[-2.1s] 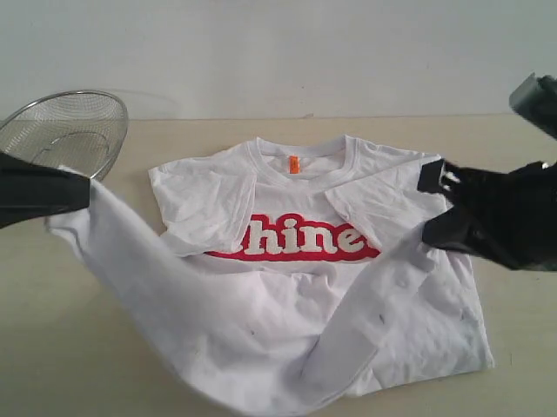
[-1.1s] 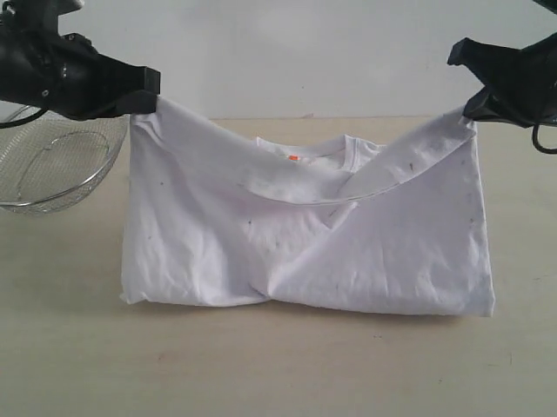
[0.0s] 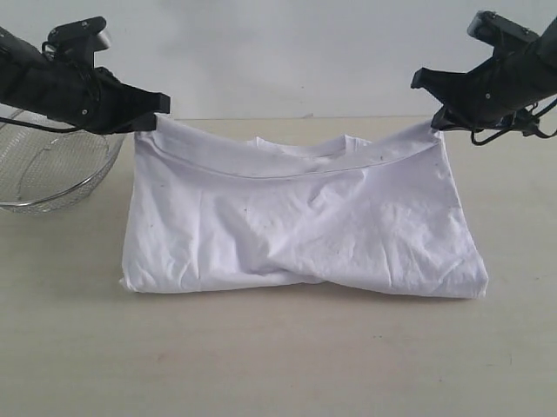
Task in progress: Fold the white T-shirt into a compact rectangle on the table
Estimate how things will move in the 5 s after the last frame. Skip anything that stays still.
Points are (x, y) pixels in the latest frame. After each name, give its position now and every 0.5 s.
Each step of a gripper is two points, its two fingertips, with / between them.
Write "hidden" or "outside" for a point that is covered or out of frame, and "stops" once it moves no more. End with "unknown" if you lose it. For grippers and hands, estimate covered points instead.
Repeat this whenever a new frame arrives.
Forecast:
white T-shirt: (298, 213) (299, 215) (303, 218) (305, 219) (305, 219) (305, 219) (303, 220) (303, 220) (302, 223) stops
robot's left gripper: (150, 124)/(153, 123) (155, 123)/(158, 123) (150, 109)/(172, 108) (165, 119)/(167, 119) (158, 244)/(160, 244) (169, 252)/(172, 252) (170, 285)/(173, 285) (169, 288)/(172, 288) (159, 293)/(162, 293) (140, 296)/(142, 296) (126, 252)/(129, 253)
robot's right gripper: (435, 125)/(435, 125) (436, 127)/(436, 127) (427, 113)/(454, 124) (424, 141)/(424, 141) (421, 209)/(421, 209) (379, 231)/(379, 231) (409, 237)/(409, 237) (441, 248)/(441, 248) (444, 295)/(445, 295) (468, 289)/(468, 289) (471, 237)/(471, 237)

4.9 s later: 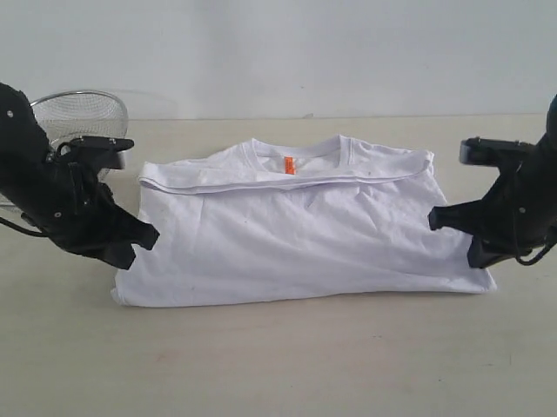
white T-shirt: (301, 225) (301, 225) (301, 225) (301, 224) (301, 224) (301, 224) (301, 224) (299, 222) (299, 222) (299, 222) (317, 217)
robot's left gripper: (127, 264)/(130, 264) (177, 199)/(179, 199) (195, 208)/(198, 208) (196, 217)/(199, 217) (195, 190)/(198, 190) (193, 197)/(196, 197) (193, 168)/(195, 168) (171, 116)/(173, 117) (208, 148)/(210, 149) (197, 192)/(200, 192) (195, 193)/(197, 194)
robot's right gripper: (472, 269)/(472, 269) (358, 176)/(358, 176) (322, 200)/(322, 200) (305, 117)/(305, 117) (334, 165)/(334, 165) (371, 162)/(371, 162) (372, 161)/(372, 161) (372, 162)/(372, 162) (398, 160)/(398, 160) (405, 168)/(405, 168) (433, 173)/(433, 173)

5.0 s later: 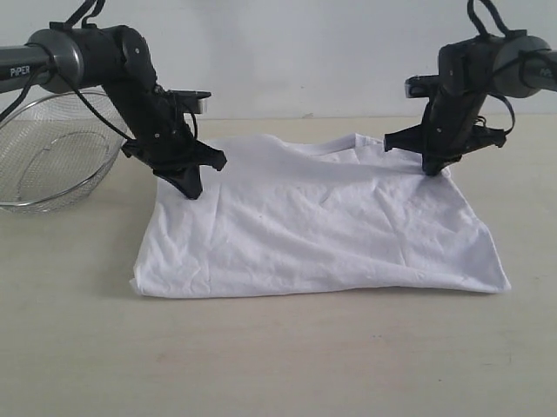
robot's left gripper: (195, 193)/(197, 194) (194, 195)/(196, 195) (194, 207)/(196, 208) (194, 208)/(196, 208) (194, 208)/(196, 209) (195, 200)/(198, 200) (198, 202)/(201, 202) (206, 194)/(209, 193) (207, 179)/(209, 178) (204, 176)/(206, 175) (203, 189)/(206, 188)
robot's right gripper: (433, 173)/(433, 173) (409, 157)/(409, 157) (350, 151)/(350, 151) (352, 157)/(352, 157) (352, 149)/(352, 149) (354, 128)/(354, 128) (404, 127)/(404, 127) (453, 191)/(453, 191) (452, 178)/(488, 201) (442, 193)/(475, 211) (442, 209)/(472, 229)

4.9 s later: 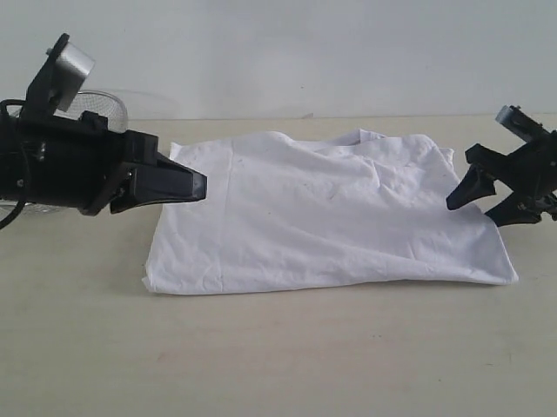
white T-shirt: (323, 213) (321, 213) (321, 213) (313, 212) (303, 210) (289, 211) (269, 215) (249, 219) (235, 221) (228, 222) (225, 221)
robot's left gripper: (205, 189)/(207, 188) (202, 188)/(204, 187) (199, 185)/(201, 185) (196, 186)/(198, 185) (194, 190)/(196, 190) (192, 195)/(195, 194) (186, 207)/(189, 207) (136, 202)/(139, 202) (115, 195)/(118, 195) stops
robot's right gripper: (447, 209)/(479, 228) (419, 213)/(445, 232) (433, 229)/(434, 229) (430, 208)/(431, 208) (389, 200)/(390, 200) (380, 186)/(381, 187) (319, 183)/(320, 183) (257, 175)/(258, 175) (201, 202)/(202, 202) (171, 211)/(171, 211) (135, 212)/(177, 214)

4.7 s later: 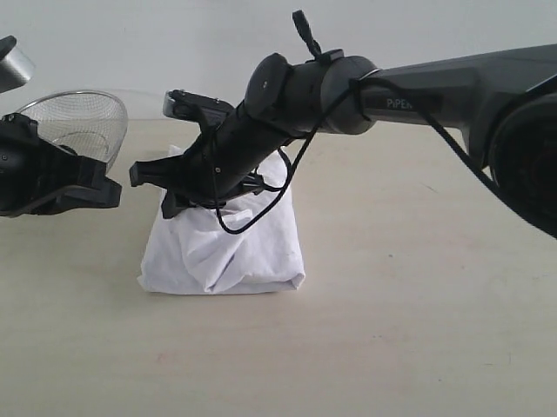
white T-shirt: (225, 222) (225, 221) (225, 219) (224, 219) (222, 221) (222, 223) (228, 225) (233, 226) (264, 255) (305, 298) (307, 301)
robot's left gripper: (115, 196)/(118, 196) (115, 197)/(119, 197) (115, 197)/(118, 197) (116, 204)/(119, 204) (116, 207)/(119, 207) (117, 210)/(120, 210) (117, 210)/(120, 210) (117, 210)/(120, 210) (117, 211)/(120, 211) (130, 213)/(132, 213) (199, 233)/(202, 233)
robot's right gripper: (161, 213)/(174, 214) (125, 210)/(155, 212) (105, 195)/(135, 199) (111, 185)/(155, 191) (246, 188)/(247, 188) (274, 235)/(313, 229) (260, 248)/(298, 243) (285, 262)/(287, 262) (325, 285)/(326, 285) (376, 380)/(425, 368) (367, 265)/(368, 265)

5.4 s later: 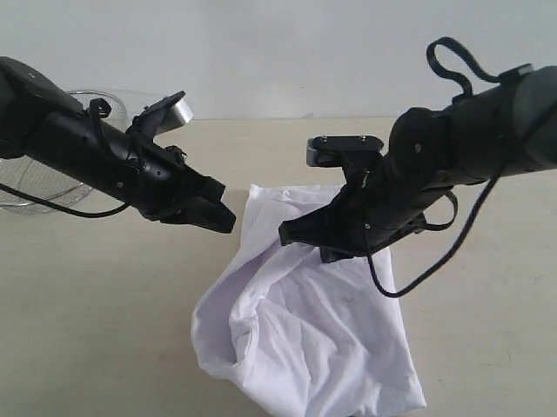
white T-shirt: (309, 303) (303, 304) (301, 304) (301, 304) (301, 304) (301, 304) (301, 304) (300, 304) (300, 304) (295, 306) (293, 307)
robot's left gripper: (232, 227)/(234, 227) (208, 230)/(210, 231) (202, 206)/(204, 207) (180, 258)/(182, 258) (221, 307)/(223, 308) (255, 252)/(258, 253) (218, 270)/(221, 270) (212, 261)/(214, 261) (251, 331)/(253, 332) (210, 358)/(212, 359) (222, 319)/(225, 320)
robot's right gripper: (324, 259)/(325, 259) (268, 229)/(268, 229) (258, 222)/(258, 222) (261, 233)/(262, 233) (264, 236)/(264, 236) (297, 236)/(297, 236) (299, 244)/(299, 244) (303, 241)/(303, 241) (334, 326)/(334, 326) (341, 312)/(342, 312) (362, 339)/(362, 339)

